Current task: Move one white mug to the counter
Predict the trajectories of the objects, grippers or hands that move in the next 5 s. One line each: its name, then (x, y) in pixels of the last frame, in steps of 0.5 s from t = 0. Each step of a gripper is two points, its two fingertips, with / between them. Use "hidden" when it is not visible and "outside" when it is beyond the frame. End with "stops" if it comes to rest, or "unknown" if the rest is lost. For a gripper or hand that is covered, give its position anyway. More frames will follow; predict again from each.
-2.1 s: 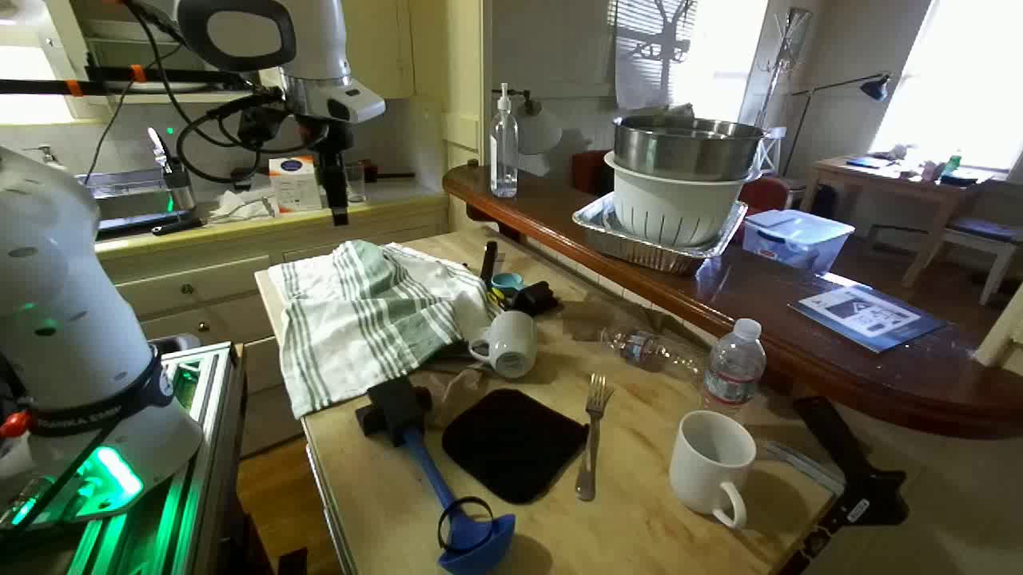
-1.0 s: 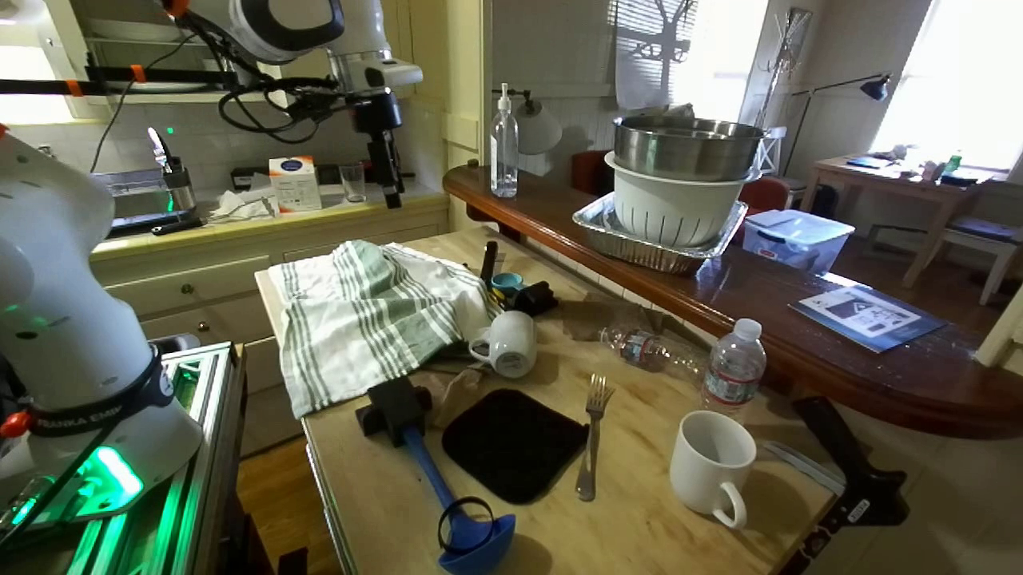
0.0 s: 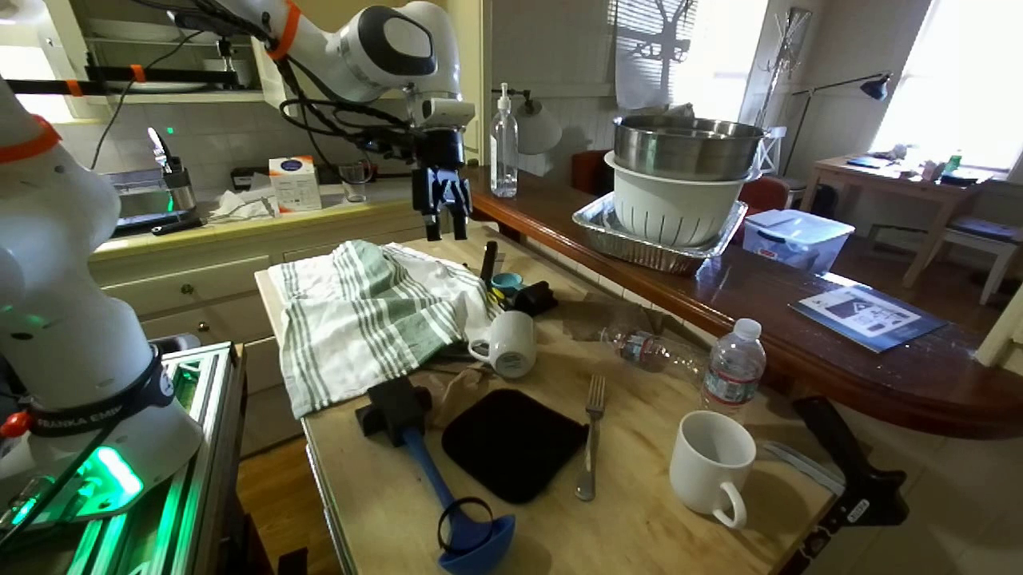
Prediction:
white mug: (507, 345) (507, 345) (507, 345) (507, 345) (507, 345) (507, 345) (507, 345) (507, 345) (509, 346) (508, 339) (500, 321)
gripper: (438, 241)/(462, 240) (439, 241)/(465, 241) (456, 269)/(493, 278) (467, 284)/(499, 302) (490, 287)/(513, 305) (504, 295)/(522, 309) (506, 302)/(521, 316) (506, 315)/(518, 327) (510, 326)/(513, 330) (509, 325)/(511, 327) (491, 311)/(494, 312)

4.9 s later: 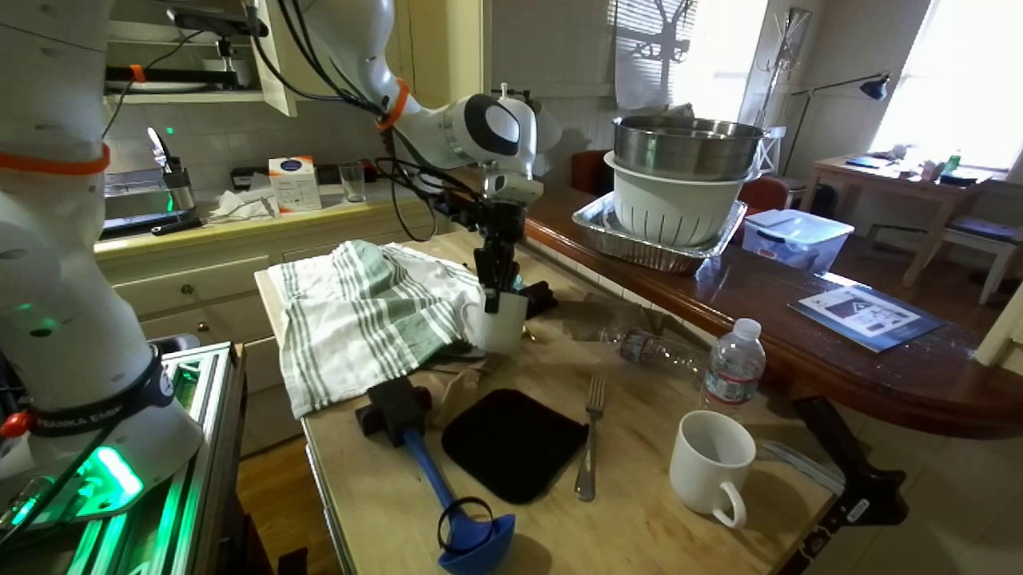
white mug: (499, 323) (509, 311) (532, 294) (547, 227) (577, 174) (619, 175) (661, 174) (680, 200) (720, 217) (744, 232) (752, 250)
gripper: (493, 313)/(496, 314) (497, 308)/(500, 307) (520, 309)/(523, 306) (520, 219)/(525, 216) (551, 179)/(556, 177) (619, 169)/(625, 167) (646, 186)/(649, 183) (664, 203)/(666, 200) (732, 231)/(731, 227) (768, 249)/(766, 245) (781, 261)/(778, 257)

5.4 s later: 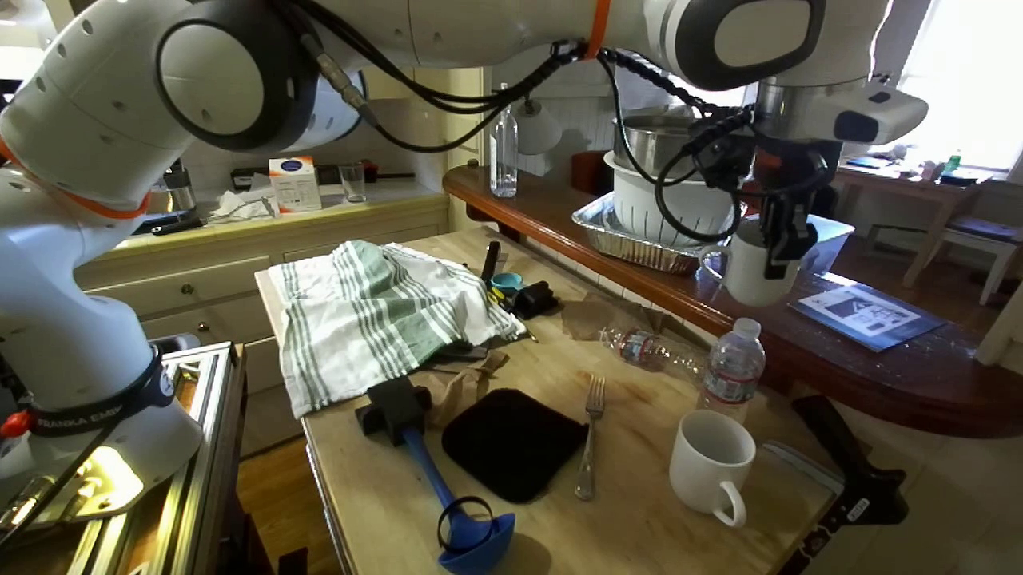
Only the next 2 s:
gripper: (774, 281)/(772, 276) (780, 295)/(777, 291) (780, 290)/(773, 276) (790, 281)/(772, 249) (781, 168)/(754, 138)

